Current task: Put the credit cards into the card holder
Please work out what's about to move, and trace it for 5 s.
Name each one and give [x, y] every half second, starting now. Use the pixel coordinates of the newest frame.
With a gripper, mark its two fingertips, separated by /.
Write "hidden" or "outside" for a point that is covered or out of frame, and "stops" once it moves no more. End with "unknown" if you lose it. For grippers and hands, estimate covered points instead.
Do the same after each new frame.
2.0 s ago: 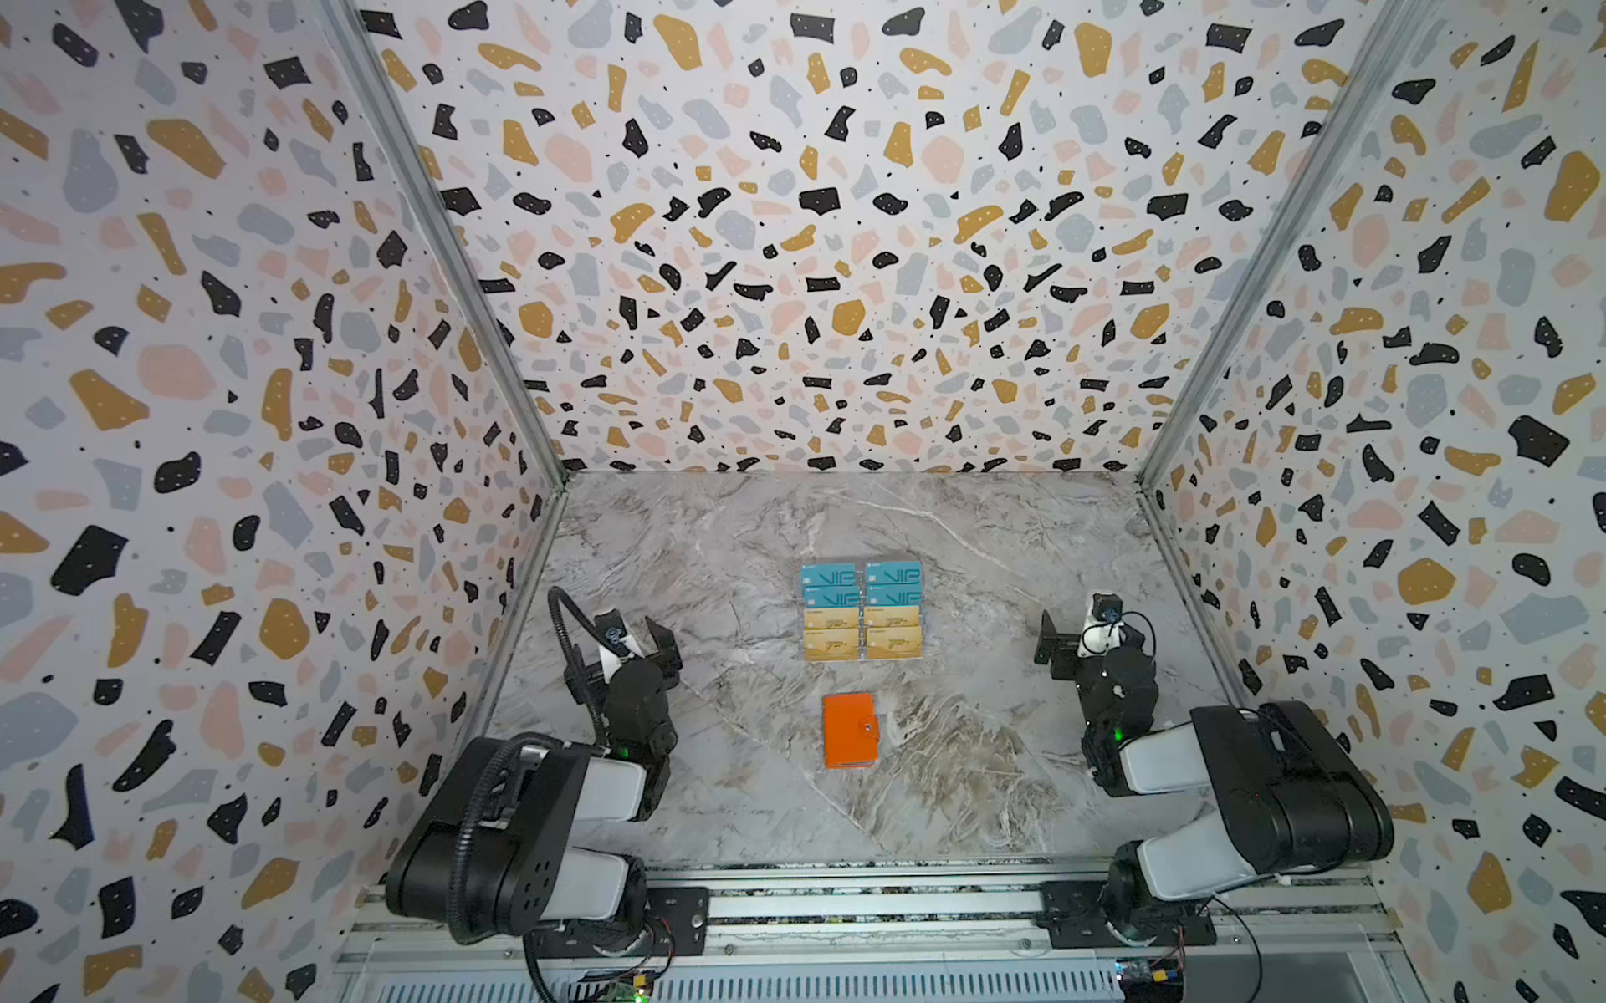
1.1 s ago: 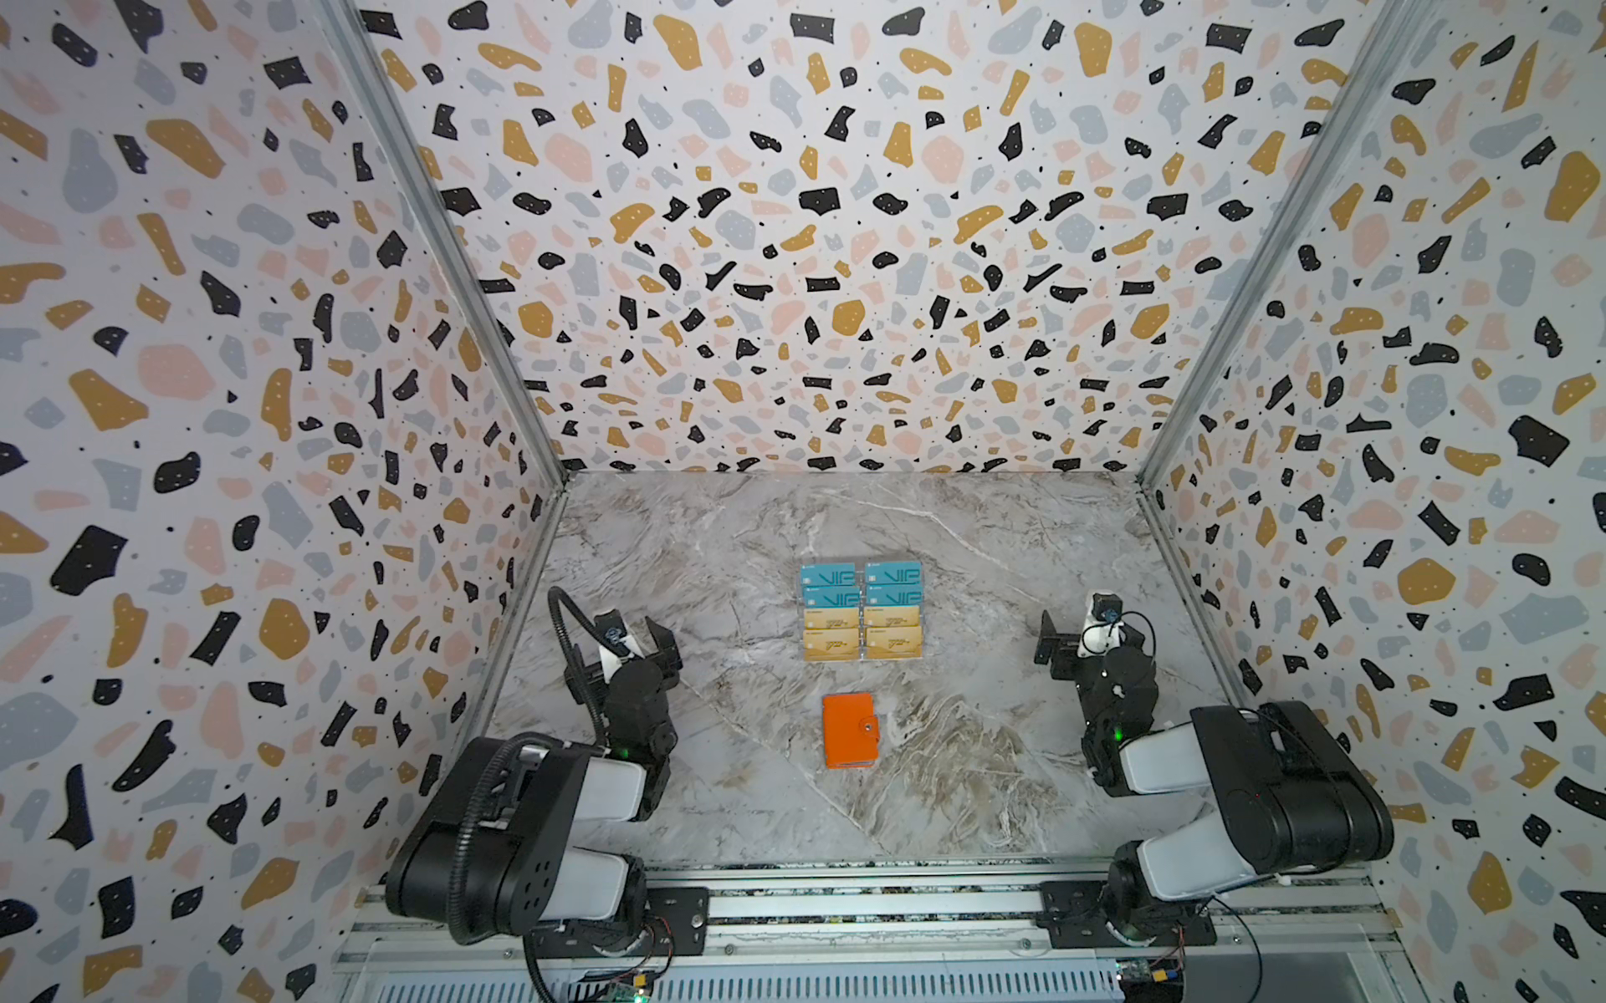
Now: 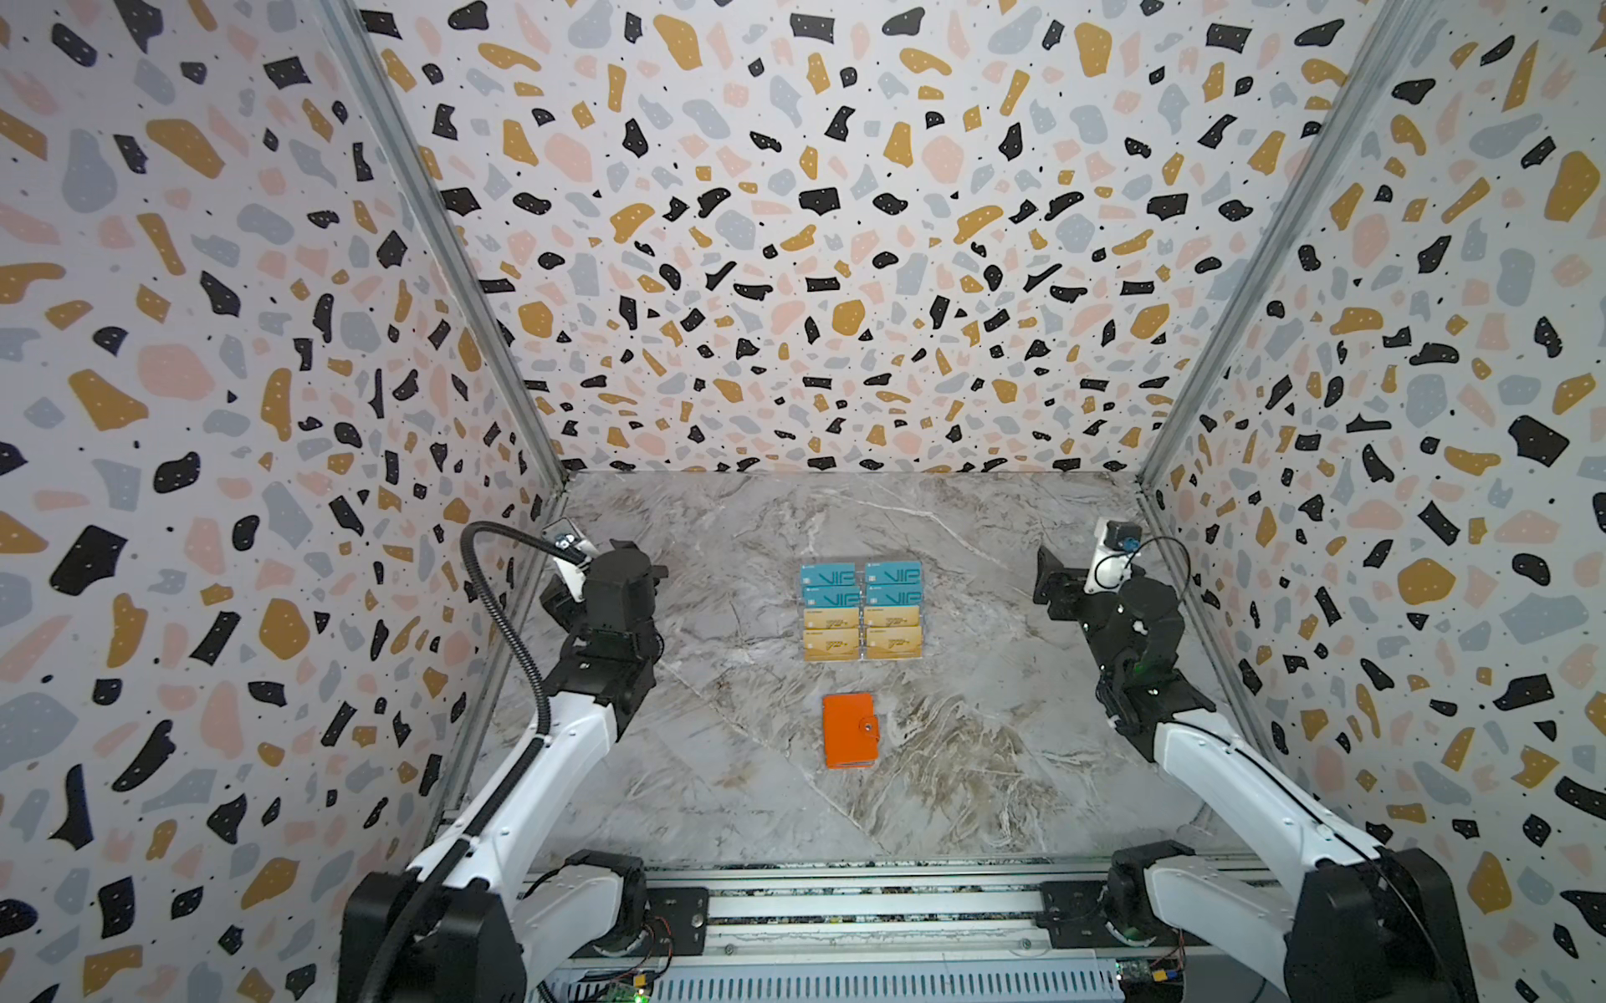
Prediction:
orange card holder: [851, 730] [851, 730] [851, 730] [852, 729] [853, 727] [853, 727] [853, 725] [854, 718] [855, 712] [853, 693] [848, 664]
robot's left gripper: [561, 573]/[614, 542] [701, 621]/[753, 614] [762, 686]/[795, 683] [805, 708]/[834, 703] [806, 718]/[834, 712] [814, 727]/[841, 720] [826, 728]/[848, 718] [836, 726]/[849, 720] [846, 722]/[848, 721] [842, 668]/[845, 667] [844, 667]/[848, 666]
robot's right gripper: [1042, 550]/[1096, 552] [934, 636]/[962, 628] [865, 726]/[886, 721] [866, 734]/[879, 732] [867, 729]/[876, 728] [869, 727]/[876, 726] [872, 727]/[877, 726] [872, 728]/[878, 728] [872, 728]/[878, 728] [879, 678]/[891, 675] [875, 665]/[893, 659]

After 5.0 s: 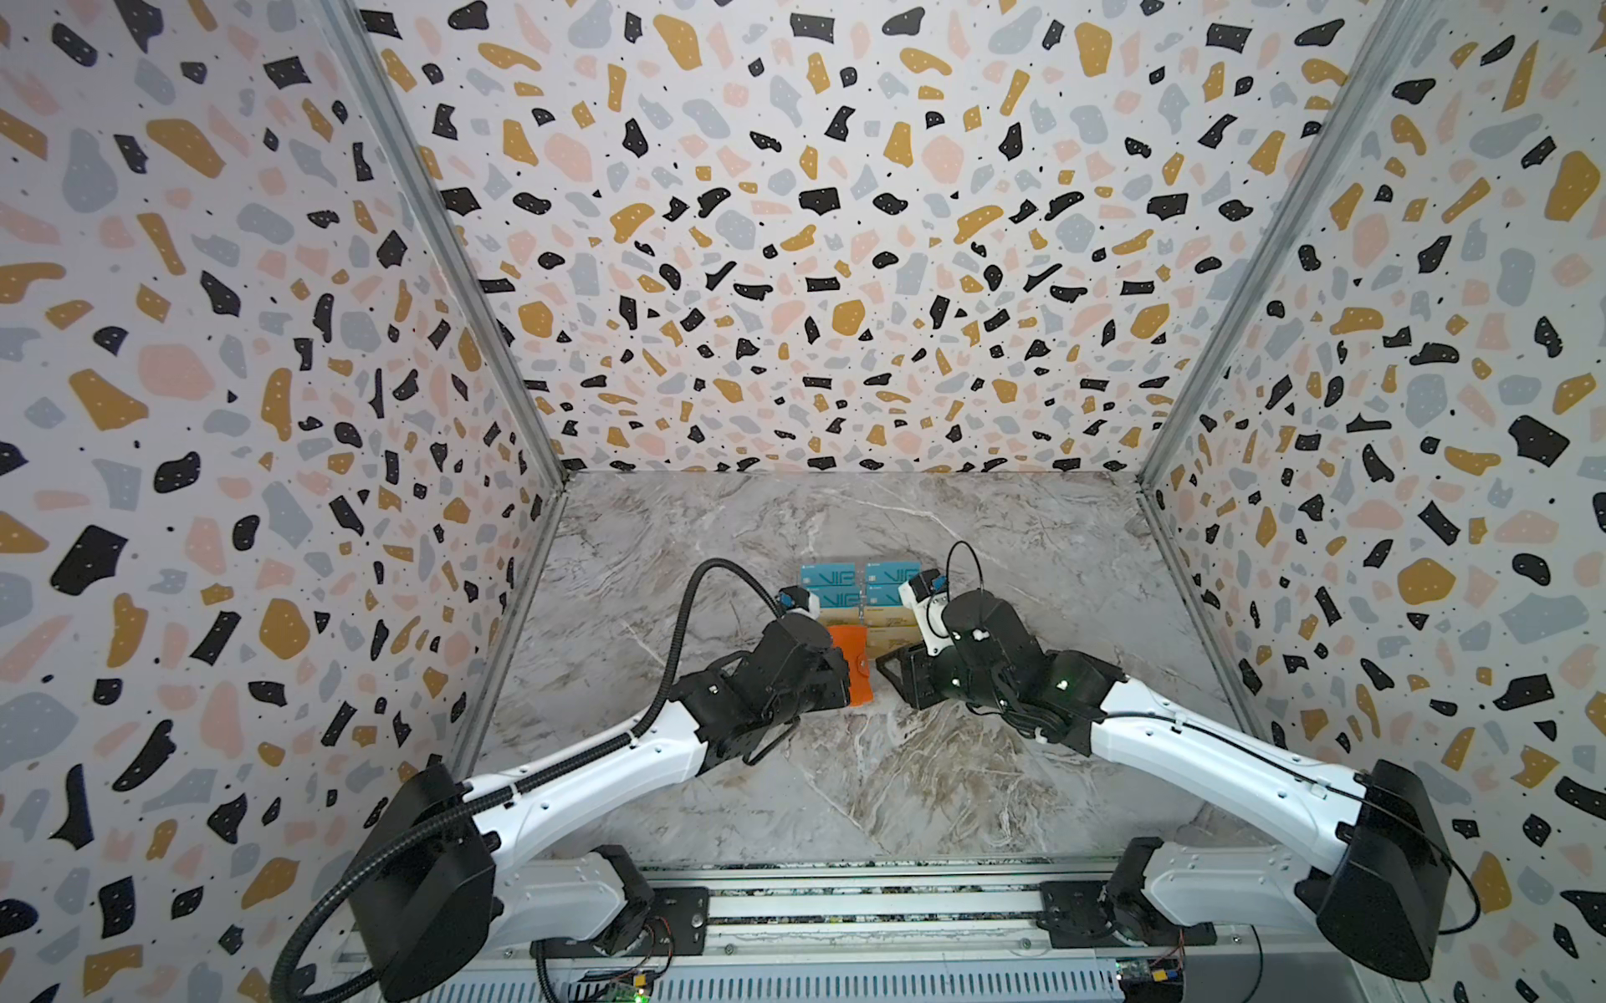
orange card holder: [848, 664] [851, 664] [848, 664] [848, 664] [858, 662] [863, 664] [865, 671] [871, 672] stops
robot's right gripper: [875, 665]/[893, 659] [852, 676]/[872, 669] [857, 670]/[868, 666] [863, 665]/[864, 665] [889, 658]/[889, 658] [896, 676]/[911, 674] [903, 674]/[921, 666] [894, 673]/[915, 665] [910, 679]/[926, 672] stops

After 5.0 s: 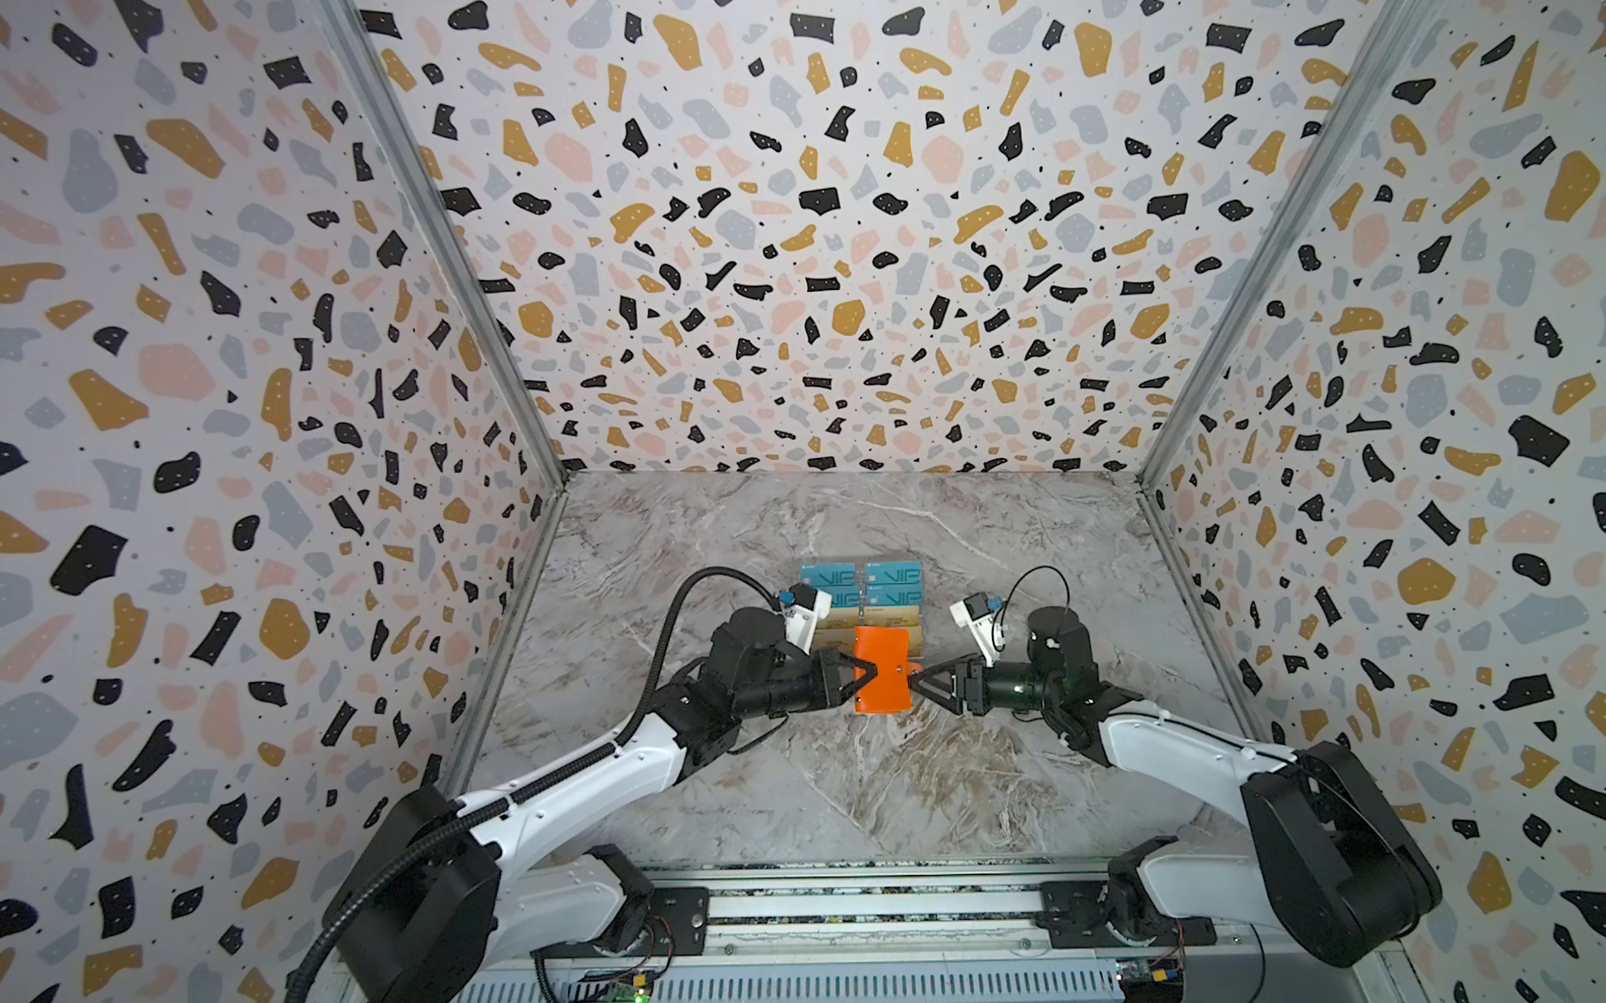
robot's left gripper: [872, 672]/[874, 672] [873, 674]/[875, 674] [878, 676]/[880, 675] [886, 675]/[888, 674] [886, 671]/[891, 668] [830, 610]/[865, 602] [852, 655]/[897, 655] [849, 659]/[894, 658] [845, 667]/[884, 668] [854, 695]/[886, 697] [858, 702]/[859, 702]
robot's right gripper: [913, 683]/[924, 677] [912, 686]/[920, 679] [912, 689]/[917, 680] [913, 692]/[912, 685] [915, 691]/[915, 690] [901, 674]/[901, 674] [883, 695]/[885, 695] stops

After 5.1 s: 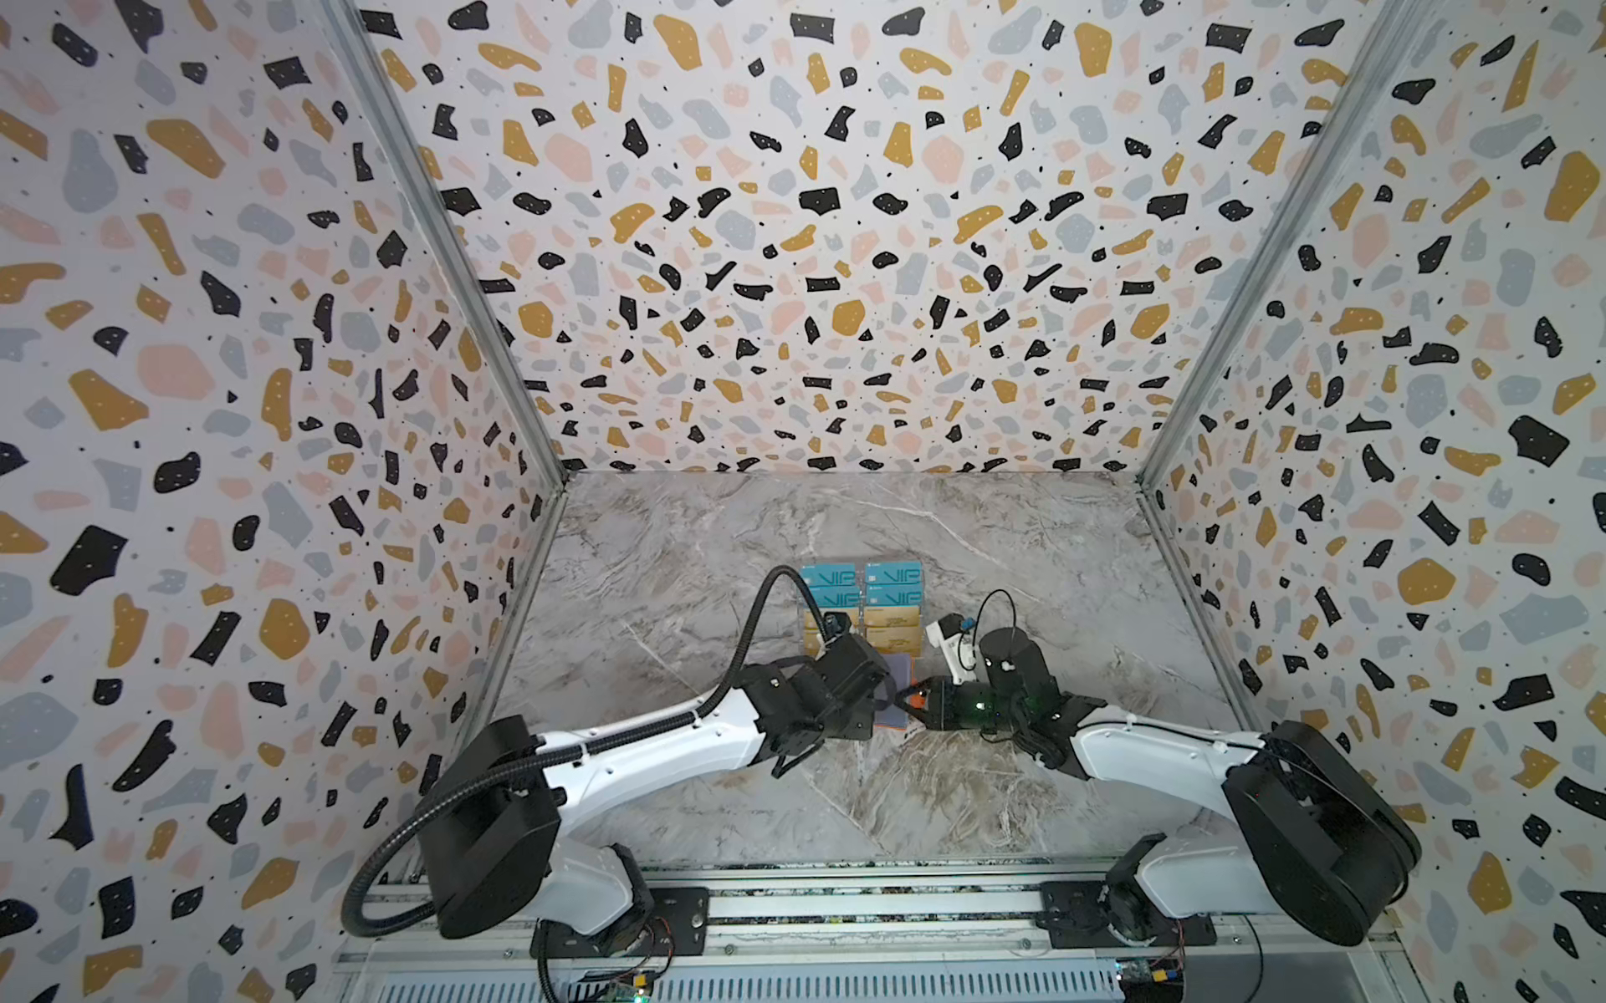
orange card holder: [881, 692] [881, 715] [877, 720] [874, 725] [871, 730] [877, 730] [882, 732] [873, 733] stops
robot's left gripper: [852, 702]/[853, 702] [871, 722]/[871, 722] [859, 737]/[859, 737] [837, 743]/[837, 743] [818, 737]/[826, 737] [831, 680]/[849, 677] [874, 683]/[890, 681] [852, 705]/[862, 706] [839, 738]/[843, 738] stops
robot's right gripper: [897, 698]/[898, 698] [908, 704]/[921, 704] [891, 720]/[900, 719] [886, 730]/[892, 729] [888, 735]/[895, 734] [888, 736]/[895, 735] [888, 736]/[894, 735] [888, 733]/[895, 732] [879, 719]/[886, 717] [872, 708]/[879, 706] [886, 702]/[898, 698]

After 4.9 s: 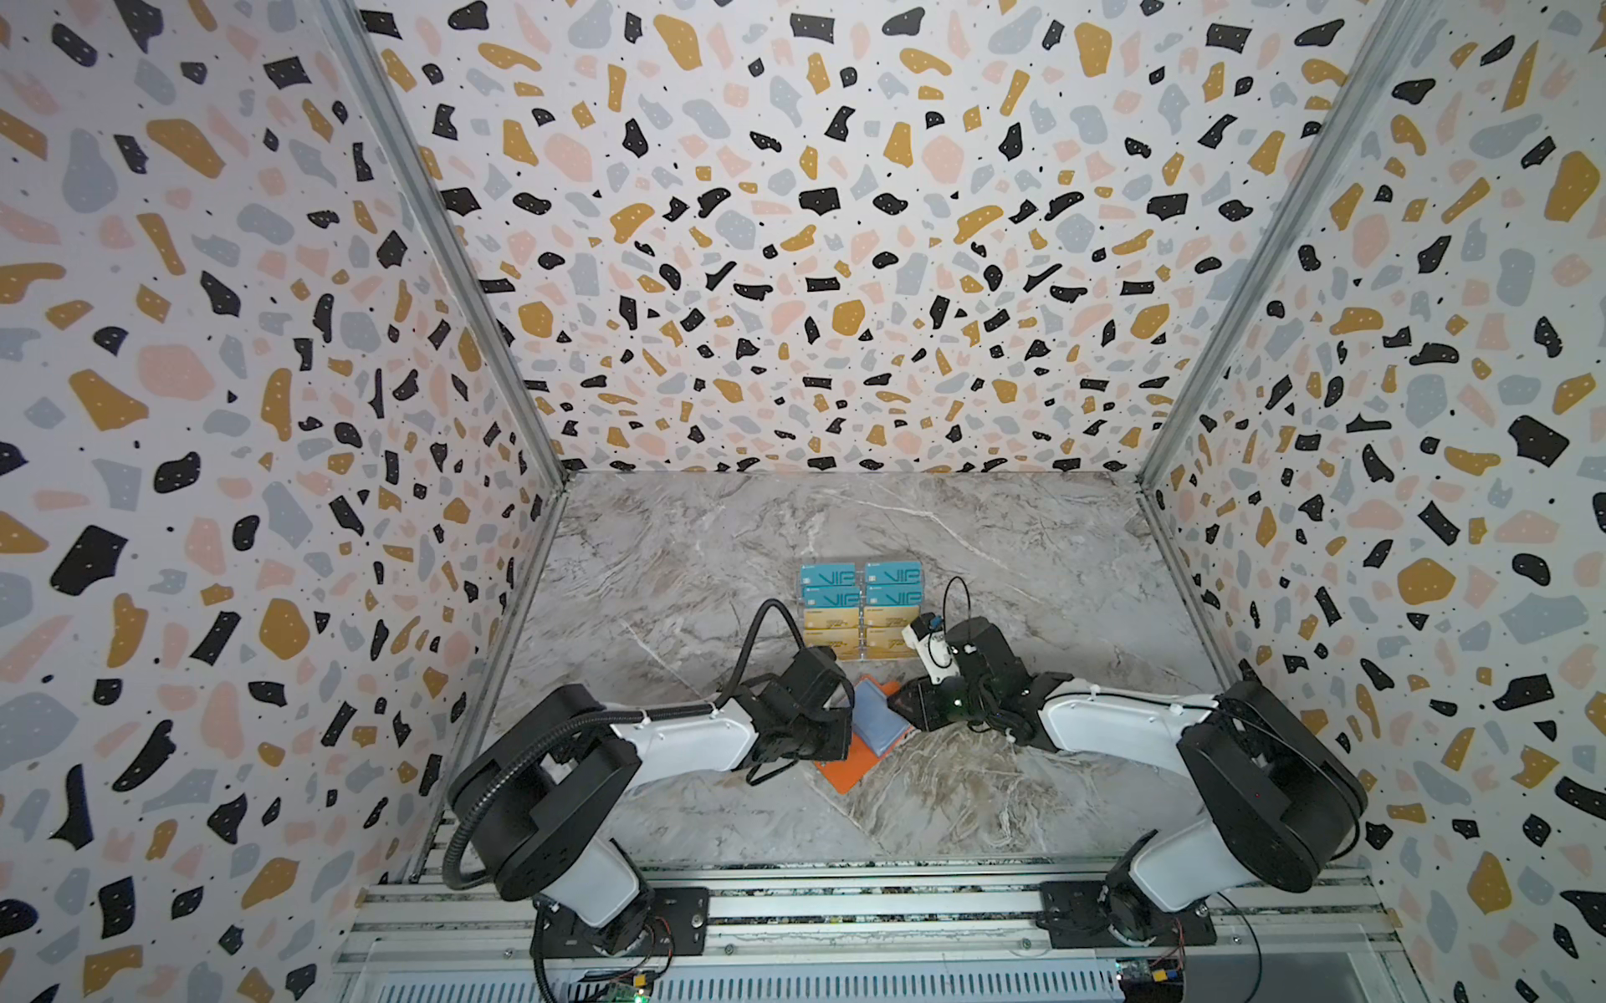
robot's left gripper: [842, 736]/[844, 736] [848, 725]/[849, 725] [851, 719]/[856, 720] [858, 706]/[873, 707] [855, 717]/[868, 715] [865, 716]/[878, 713] stops
robot's right gripper: [887, 701]/[898, 698] [894, 725]/[904, 723] [896, 740]/[905, 738] [889, 717]/[897, 715] stops

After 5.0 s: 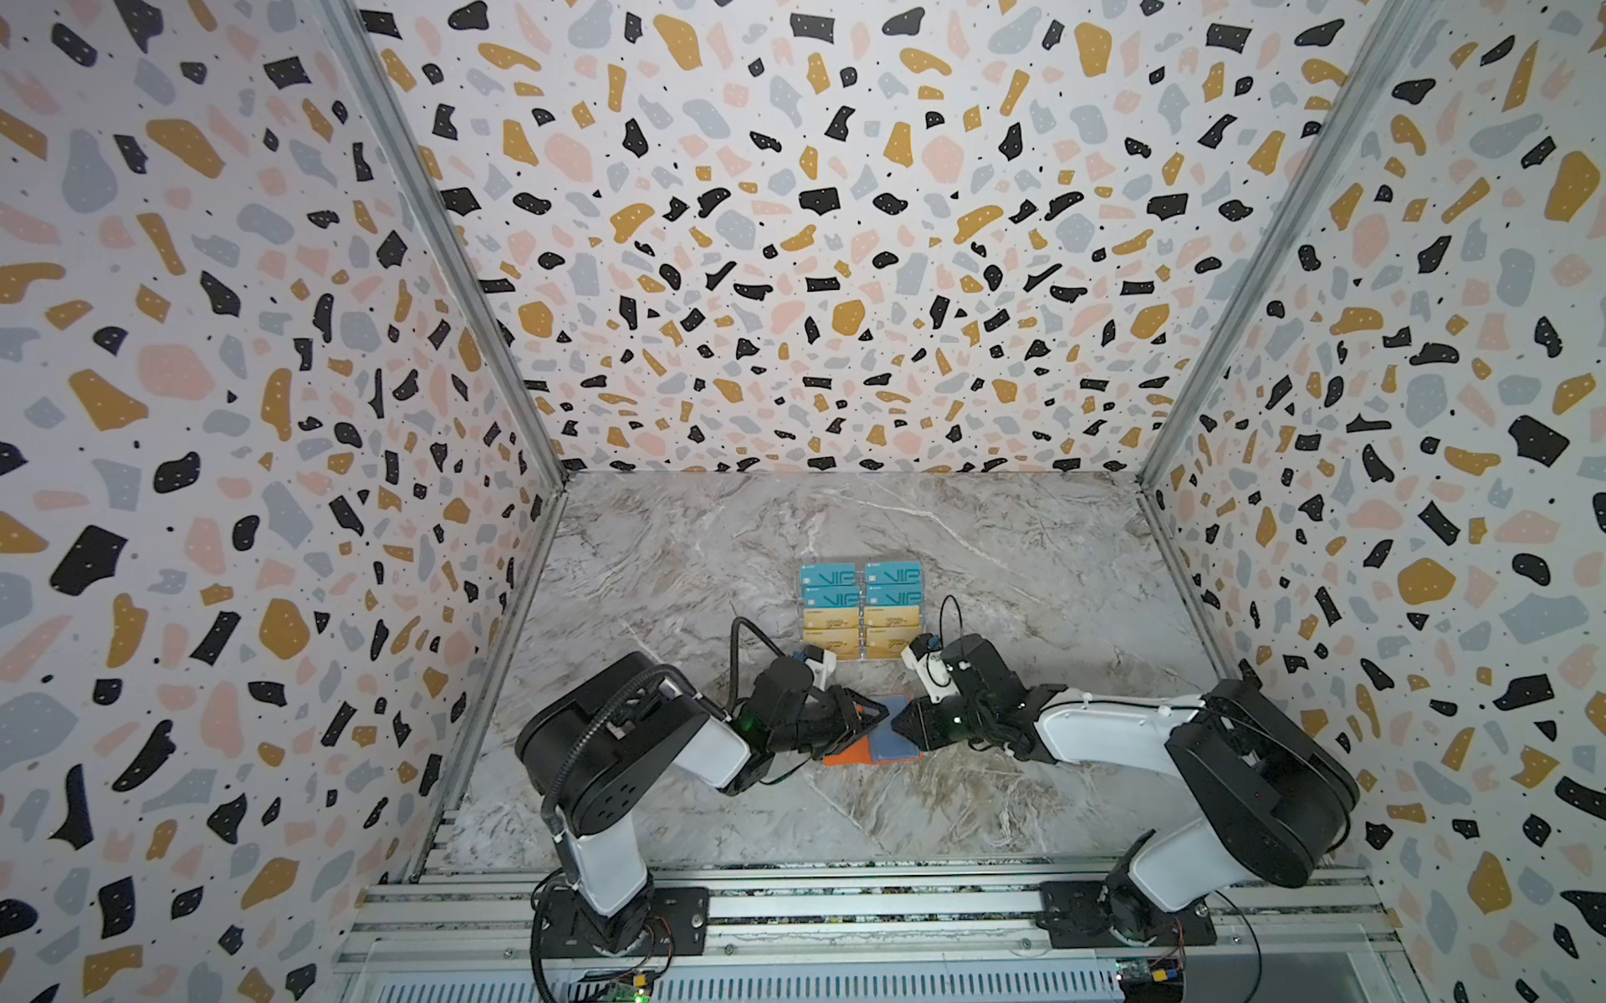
robot's left gripper: [876, 720]/[885, 712] [875, 716]/[885, 708] [877, 718]/[887, 710] [882, 721]/[883, 720] [881, 714]/[881, 714] [876, 716]/[876, 716] [866, 722]/[885, 709] [834, 686]/[855, 677] [827, 692]/[838, 687] [849, 709]/[854, 706] [836, 722]/[842, 720]
robot's right gripper: [890, 724]/[897, 722] [890, 724]/[897, 722] [890, 724]/[897, 722] [893, 714]/[900, 713] [910, 711]/[915, 710] [900, 723]/[906, 722] [888, 725]/[893, 723] [865, 728]/[869, 726] [852, 728]/[855, 727] [851, 721]/[855, 721] [857, 690]/[870, 685]

